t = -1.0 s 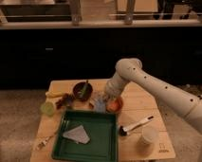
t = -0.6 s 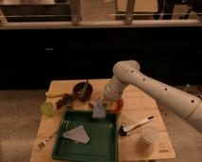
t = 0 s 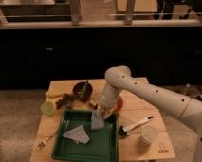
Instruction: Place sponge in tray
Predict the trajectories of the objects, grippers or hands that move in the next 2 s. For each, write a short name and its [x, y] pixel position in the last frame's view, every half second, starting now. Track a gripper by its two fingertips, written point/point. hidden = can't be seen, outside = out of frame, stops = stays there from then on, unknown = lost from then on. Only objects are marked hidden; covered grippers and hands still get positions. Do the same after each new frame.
blue-gray sponge: [98, 119] [98, 128] [96, 134] stops
robot's right gripper: [101, 118]/[99, 118] [101, 126]/[99, 126] [100, 132]/[95, 131] [106, 132]/[88, 130] [108, 130]/[86, 127]

